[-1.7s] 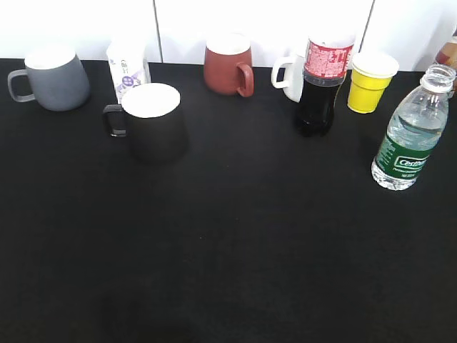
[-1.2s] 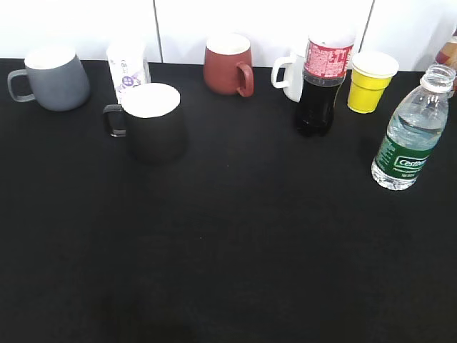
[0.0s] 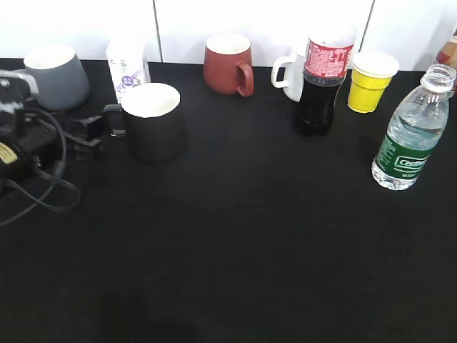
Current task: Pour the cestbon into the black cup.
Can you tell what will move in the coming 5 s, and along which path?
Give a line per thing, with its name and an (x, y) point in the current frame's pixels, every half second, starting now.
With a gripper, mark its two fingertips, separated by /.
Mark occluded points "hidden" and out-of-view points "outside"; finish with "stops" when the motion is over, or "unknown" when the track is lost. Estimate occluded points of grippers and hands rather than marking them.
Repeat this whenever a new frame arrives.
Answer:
black mug with white interior: (152, 123) (152, 123) (154, 124) (166, 100) (181, 68) (186, 71) (186, 71) (186, 71) (204, 81) (286, 110) (344, 120)
Cestbon water bottle with green label: (412, 130) (412, 130) (412, 130) (412, 130) (412, 130) (412, 130) (412, 129) (412, 126) (416, 101) (437, 33) (446, 5)
robot's left gripper: (64, 120)/(97, 123) (77, 120)/(108, 124) (104, 106)/(129, 112) (136, 64)/(138, 64) (165, 31)/(166, 32) (165, 31)/(166, 31) (165, 31)/(166, 31) (165, 31)/(166, 31) (166, 32)/(168, 32) (298, 73)/(300, 74) (319, 68)/(320, 69)
robot's right gripper: outside outside outside outside outside outside (400, 168)/(444, 166) (374, 135)/(412, 131) (372, 129)/(400, 124) (406, 12)/outside (408, 12)/outside

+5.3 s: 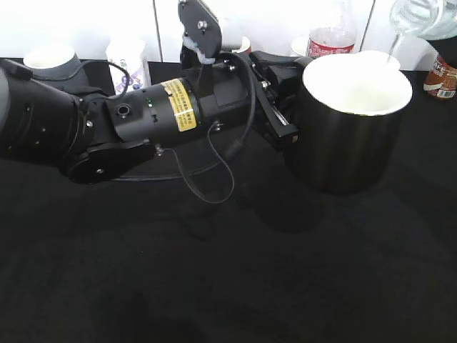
black mug with white interior: (348, 123) (350, 133) (353, 144) (354, 147) (352, 135) (261, 127) (166, 128) (168, 117) stops
Cestbon water bottle with green label: (445, 9) (444, 11) (443, 14) (443, 13) (446, 5) (440, 11) (437, 17) (437, 18) (428, 53) (398, 92) (390, 101)
robot's left gripper: (319, 68)/(321, 70) (331, 74)/(333, 75) (330, 88)/(331, 90) (329, 88)/(331, 90) (329, 89)/(330, 91) (256, 71)/(258, 72) (126, 101)/(128, 101) (136, 96)/(143, 97) (95, 110)/(115, 115) (83, 56)/(105, 65) (77, 44)/(99, 53)
robot's right gripper: (411, 12)/outside (412, 11)/outside (414, 10)/outside (415, 5)/outside (414, 3)/outside outside outside outside (395, 44)/(425, 37) (365, 102)/(392, 96) (359, 114)/(384, 107)

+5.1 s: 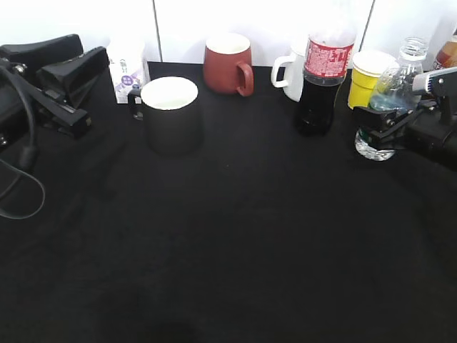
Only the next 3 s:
robot's left gripper: (77, 44)/(99, 53) (83, 72)/(105, 81) (45, 116)/(69, 117) outside stops
robot's right gripper: (357, 113)/(382, 107) (366, 151)/(402, 145) (445, 141)/outside outside outside stops

